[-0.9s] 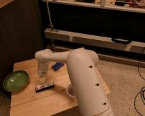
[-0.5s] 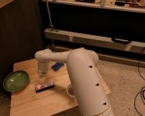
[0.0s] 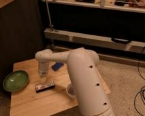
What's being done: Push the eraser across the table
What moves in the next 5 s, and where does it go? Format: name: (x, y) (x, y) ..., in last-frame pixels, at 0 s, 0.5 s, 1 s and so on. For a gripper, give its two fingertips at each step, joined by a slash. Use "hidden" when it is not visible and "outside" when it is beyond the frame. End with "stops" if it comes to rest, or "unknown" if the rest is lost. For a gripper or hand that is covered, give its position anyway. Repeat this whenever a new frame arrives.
robot's right gripper: (41, 83)/(41, 82) (43, 75)/(43, 75) (45, 71)/(45, 70) (41, 76)/(41, 75) (42, 81)/(42, 81) (40, 83)/(40, 82) (42, 85)/(42, 84) (43, 80)/(43, 79) (43, 78)/(43, 77) (43, 79)/(43, 78) (42, 80)/(42, 80)

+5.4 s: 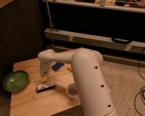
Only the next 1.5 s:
black eraser with white label: (45, 87) (48, 91) (50, 96) (51, 98)
robot's right gripper: (41, 82)/(41, 81) (41, 86)/(41, 85) (44, 96)/(44, 95) (52, 101)/(52, 100)

